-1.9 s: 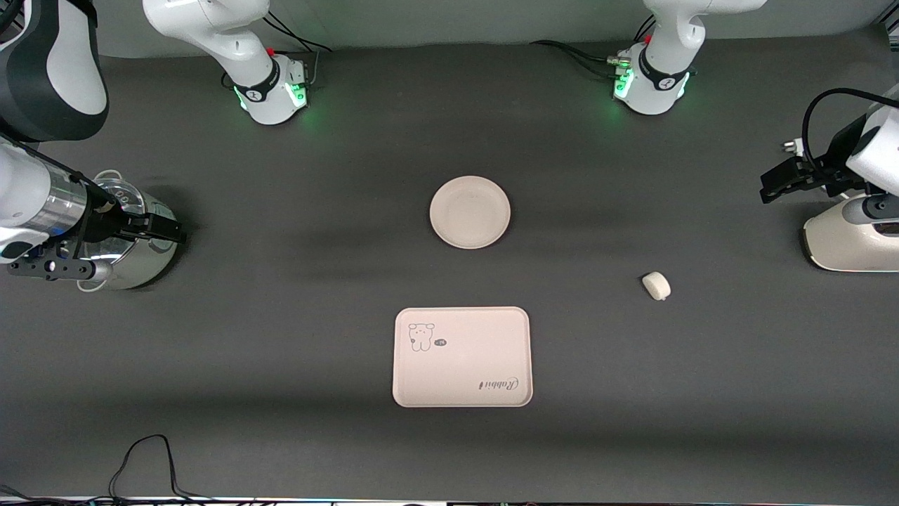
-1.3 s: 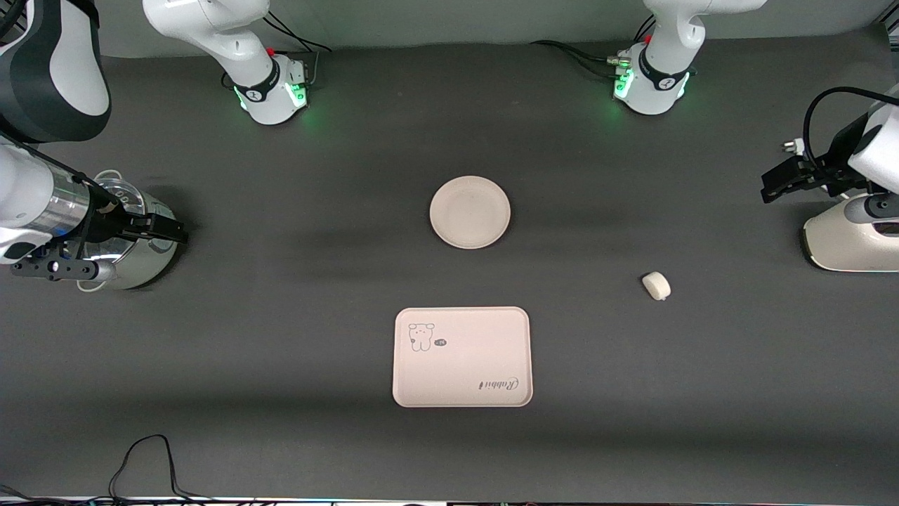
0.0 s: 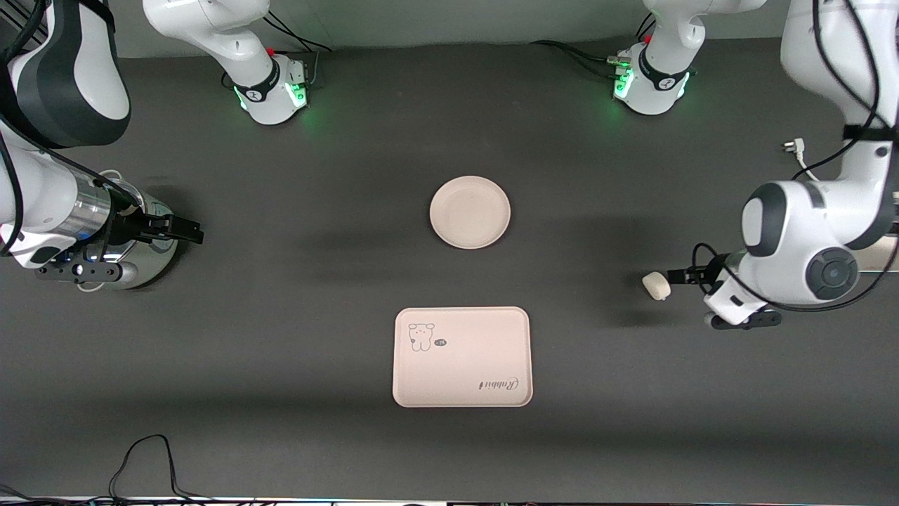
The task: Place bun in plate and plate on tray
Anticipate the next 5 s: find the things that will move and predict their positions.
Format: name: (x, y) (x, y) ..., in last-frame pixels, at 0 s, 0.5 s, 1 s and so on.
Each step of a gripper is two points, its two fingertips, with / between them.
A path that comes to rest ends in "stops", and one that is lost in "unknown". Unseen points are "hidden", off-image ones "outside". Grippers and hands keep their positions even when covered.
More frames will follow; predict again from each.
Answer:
small white bun: (656, 285) (656, 285) (656, 285) (694, 254) (733, 223) (746, 192) (657, 193) hidden hidden hidden (469, 205)
robot's left gripper: (673, 275)/(714, 272) (651, 285)/(685, 278) (643, 286)/(672, 277) (654, 285)/(663, 283) (704, 246)/(716, 243) (754, 172)/(769, 169) (650, 194)/(665, 190) (507, 212)/(521, 207) (468, 206)/(480, 202) (456, 205)/(478, 197) (461, 214)/(494, 200)
robot's right gripper: (153, 238)/(200, 239) (154, 238)/(200, 239) (155, 238)/(201, 239) (156, 239)/(202, 240) (158, 240)/(204, 241) (163, 240)/(209, 241) (184, 237)/(229, 239) (217, 227)/(263, 232) (253, 224)/(298, 229) (306, 232)/(348, 240) (334, 245)/(374, 254)

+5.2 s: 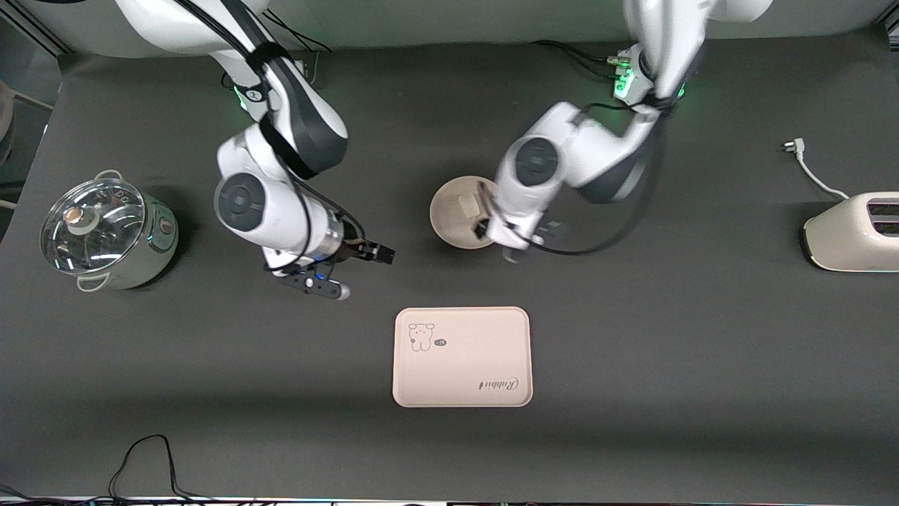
small white bun: (469, 205) (469, 205) (469, 205) (469, 205) (469, 207) (467, 220) (459, 244) (459, 274) (468, 330) (465, 363) (462, 361)
round cream plate: (469, 212) (469, 212) (469, 212) (469, 212) (469, 213) (468, 226) (459, 248) (459, 279) (468, 334) (465, 368) (463, 368)
robot's left gripper: (488, 233)/(523, 215) (629, 271)/(671, 250) (729, 256)/(777, 239) (745, 244)/(797, 228) (750, 242)/(803, 227) (749, 243)/(802, 228) (767, 232)/(822, 217) (791, 222)/(849, 210) (800, 222)/(860, 210) stops
robot's right gripper: (350, 249)/(388, 259) (391, 236)/(429, 242) (407, 223)/(443, 225) (412, 225)/(443, 225) (425, 221)/(437, 221) (429, 225)/(433, 225) (419, 241)/(421, 241) (413, 268)/(415, 268) (422, 322)/(424, 322) (422, 354)/(424, 355) (423, 353)/(425, 354)

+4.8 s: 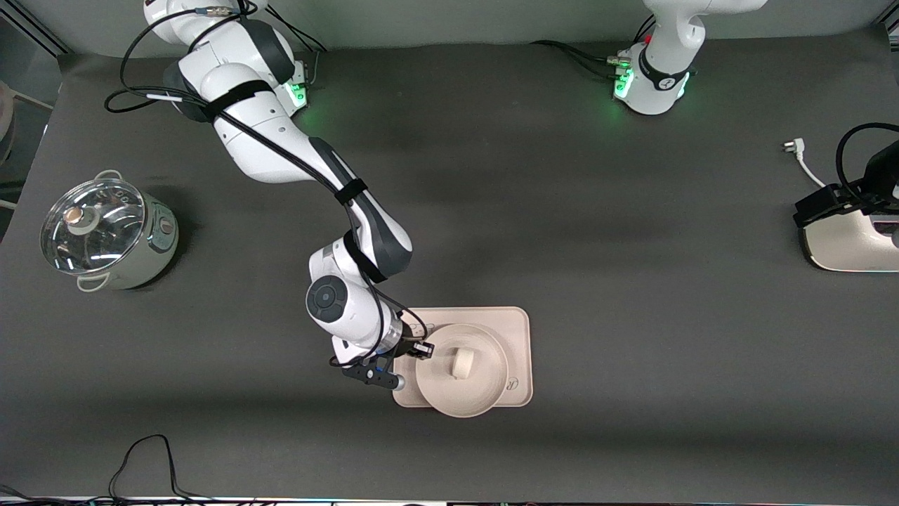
robot's right gripper: (421, 355)/(422, 356) (415, 351)/(435, 356) (383, 338)/(422, 347) (267, 310)/(308, 329) (161, 285)/(204, 305) (110, 270)/(152, 291) (108, 267)/(148, 288) (113, 265)/(151, 284) (102, 252)/(147, 269) (93, 227)/(142, 236) (97, 218)/(146, 224)

